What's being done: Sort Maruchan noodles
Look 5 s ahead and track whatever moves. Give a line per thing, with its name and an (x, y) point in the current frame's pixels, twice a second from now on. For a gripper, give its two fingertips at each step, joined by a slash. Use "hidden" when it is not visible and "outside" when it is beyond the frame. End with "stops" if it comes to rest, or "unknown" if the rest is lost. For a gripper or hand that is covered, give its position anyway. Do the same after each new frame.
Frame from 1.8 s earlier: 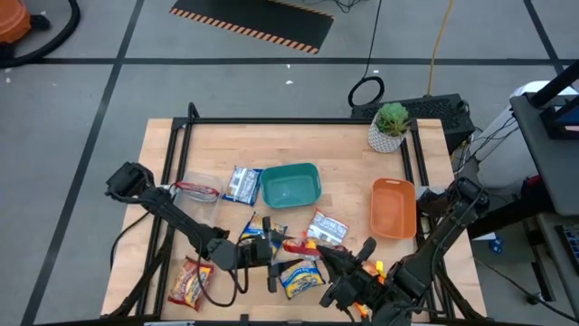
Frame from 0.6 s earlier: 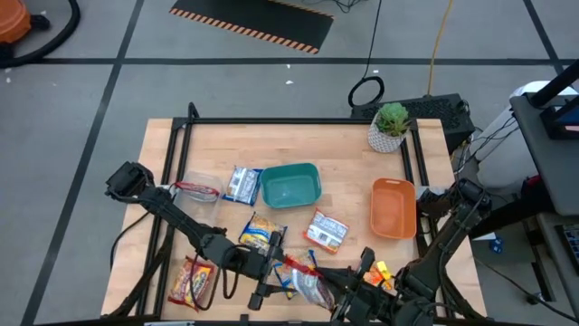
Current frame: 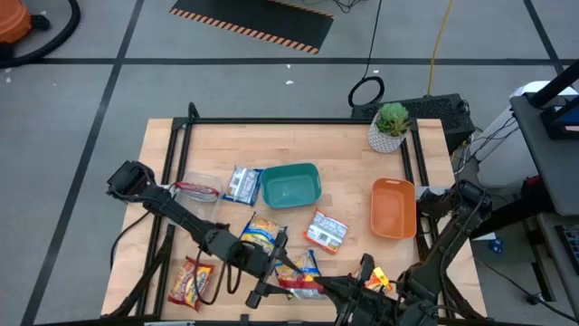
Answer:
red noodle packet: (303, 284) (301, 282) (303, 282) (283, 250) (231, 179) (205, 186) (202, 197) stops
robot's left gripper: (305, 276)/(296, 296) (303, 277)/(297, 295) (303, 277)/(299, 288) (281, 241)/(279, 252) (228, 174)/(228, 184) (202, 177)/(201, 186) (197, 200)/(195, 208) (190, 199)/(188, 207) (189, 194)/(187, 202) (191, 189)/(186, 203) (192, 188)/(188, 196)
robot's right gripper: (315, 278)/(315, 278) (310, 271)/(310, 271) (314, 275)/(315, 274) (337, 263)/(342, 256) (336, 248)/(341, 241) (323, 219)/(329, 213) (326, 226)/(331, 220) stops

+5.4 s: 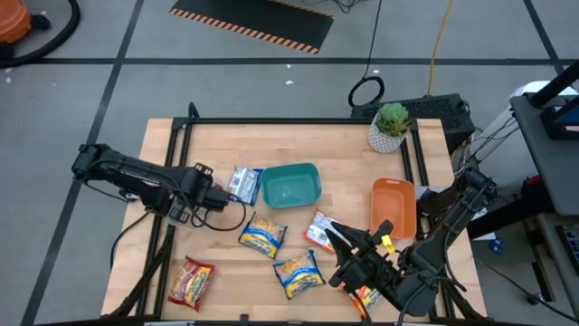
robot's left gripper: (193, 191)/(191, 196) (199, 194)/(196, 199) (197, 196)/(195, 202) (193, 192)/(189, 200) (193, 195)/(193, 196) (202, 196)/(202, 196) (200, 197)/(200, 198) (204, 188)/(204, 188) (196, 198)/(196, 199) (190, 209)/(190, 209) (192, 203)/(192, 204)
robot's right gripper: (327, 228)/(332, 222) (327, 228)/(332, 222) (327, 229)/(332, 223) (331, 237)/(336, 231) (330, 236)/(335, 229) (328, 231)/(333, 224) (328, 231)/(333, 225) (328, 231)/(333, 225) (331, 237)/(336, 230) (332, 240)/(337, 233) (329, 234)/(335, 228)

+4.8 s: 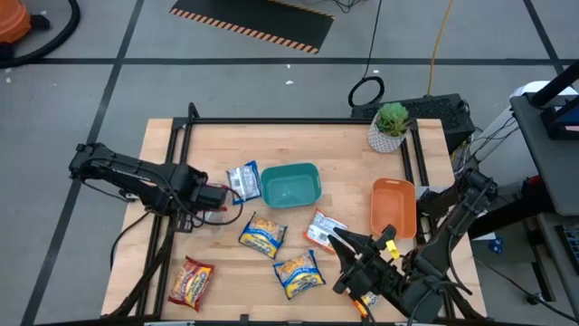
robot's left gripper: (191, 208)/(191, 208) (193, 197)/(193, 203) (201, 198)/(200, 207) (200, 203)/(202, 213) (205, 255)/(205, 265) (210, 278)/(209, 288) (215, 278)/(215, 288) (217, 277)/(216, 287) (209, 258)/(210, 267) (214, 261)/(215, 273) (213, 259)/(215, 272)
robot's right gripper: (330, 235)/(335, 228) (330, 235)/(335, 229) (329, 234)/(335, 228) (329, 235)/(334, 228) (304, 271)/(308, 262) (284, 289)/(286, 280) (274, 298)/(275, 290) (261, 285)/(263, 276) (252, 261)/(254, 252) (251, 245)/(253, 237) (250, 245)/(251, 238)

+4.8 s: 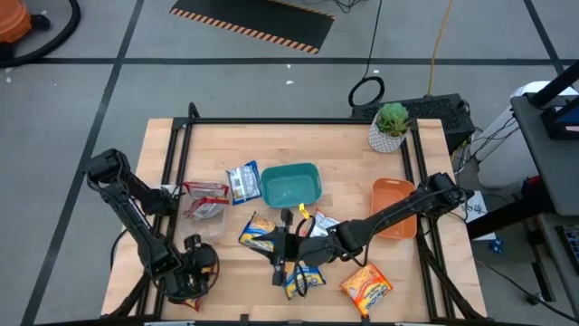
red noodle packet: (191, 283) (189, 285) (185, 291) (184, 292) (197, 282) (217, 255) (223, 245) (223, 239) (226, 235) stops
robot's left gripper: (212, 261)/(214, 273) (214, 258)/(215, 270) (209, 270)/(210, 281) (205, 281)/(205, 281) (218, 270)/(218, 270) (229, 249)/(229, 249) (229, 237)/(229, 237) (230, 228)/(231, 228) (235, 222)/(236, 222) (238, 227)/(238, 227) (232, 241)/(232, 241)
robot's right gripper: (250, 247)/(252, 239) (250, 245)/(251, 238) (250, 245)/(251, 238) (250, 245)/(251, 238) (250, 245)/(251, 237) (253, 248)/(256, 237) (250, 265)/(254, 247) (239, 267)/(244, 249) (237, 260)/(243, 243) (236, 254)/(243, 238) (238, 247)/(243, 234)

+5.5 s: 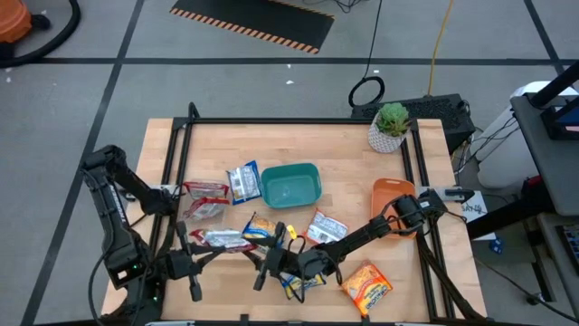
red noodle packet: (224, 240) (230, 245) (268, 249) (283, 249) (286, 246) (285, 243) (285, 243) (285, 243) (285, 245) (282, 239) (278, 230)
robot's left gripper: (226, 248)/(227, 249) (221, 250)/(223, 258) (226, 244)/(229, 263) (231, 244)/(233, 263) (229, 243)/(231, 261) (228, 244)/(230, 262) (228, 241)/(230, 259) (233, 233)/(236, 250) stops
robot's right gripper: (239, 246)/(242, 239) (244, 249)/(246, 242) (254, 246)/(256, 239) (265, 249)/(266, 247) (285, 238)/(290, 227) (287, 231)/(293, 220) (300, 223)/(306, 214) (291, 232)/(300, 221) (290, 232)/(295, 225) (286, 229)/(286, 229) (286, 217)/(286, 217)

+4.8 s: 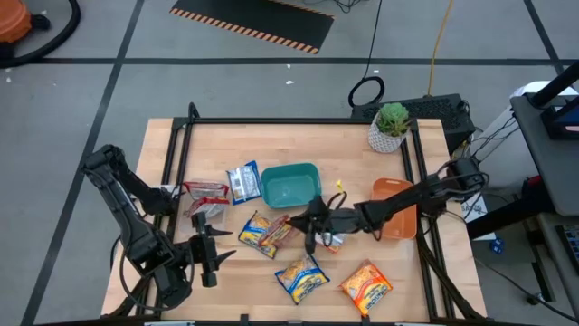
red noodle packet: (280, 231) (276, 230) (277, 230) (272, 234) (269, 241) (267, 244) (266, 249) (251, 250) (219, 229) (210, 223) (204, 218)
robot's left gripper: (233, 233)/(236, 250) (243, 238)/(246, 256) (253, 234)/(257, 258) (260, 225)/(269, 252) (267, 228)/(274, 255) (271, 240)/(273, 251) (269, 246)/(270, 254) (243, 248)/(242, 256) (205, 219)/(206, 227) (200, 223)/(200, 230) (187, 210)/(187, 217)
robot's right gripper: (285, 221)/(285, 221) (286, 220)/(286, 220) (289, 223)/(289, 223) (283, 226)/(283, 226) (279, 236)/(279, 236) (279, 237)/(279, 237) (280, 242)/(280, 238) (290, 252)/(293, 235) stops

